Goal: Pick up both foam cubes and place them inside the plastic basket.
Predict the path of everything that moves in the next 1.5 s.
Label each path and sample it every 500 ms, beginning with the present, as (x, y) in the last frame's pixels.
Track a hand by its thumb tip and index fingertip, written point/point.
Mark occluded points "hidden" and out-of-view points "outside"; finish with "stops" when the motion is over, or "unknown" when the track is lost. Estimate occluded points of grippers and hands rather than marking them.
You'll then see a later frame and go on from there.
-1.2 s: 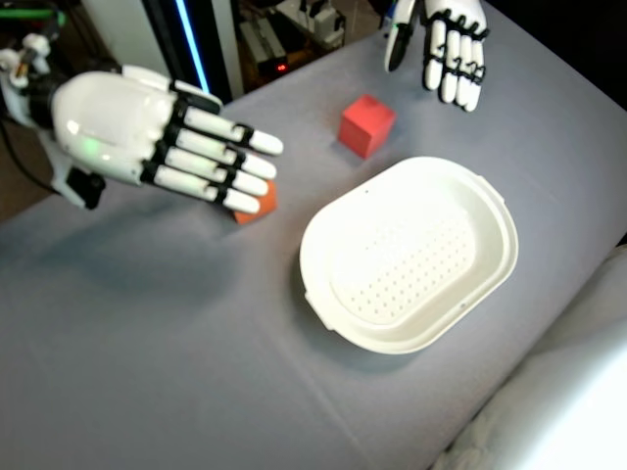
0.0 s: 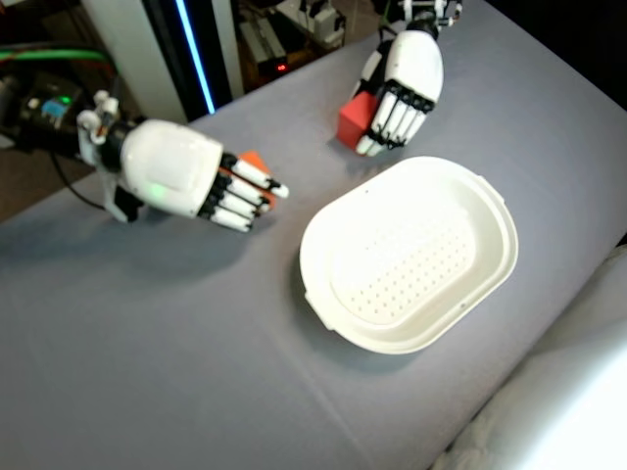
orange foam cube: (249, 182) (304, 195) (337, 210) (364, 226)
red foam cube: (362, 122) (408, 134) (420, 164) (424, 198)
left robot hand: (231, 166)/(287, 193) (283, 176)/(343, 197) (303, 159)/(370, 194) (315, 136)/(391, 190)
right robot hand: (354, 101)/(360, 152) (396, 110)/(416, 162) (414, 111)/(464, 153) (426, 110)/(511, 140)

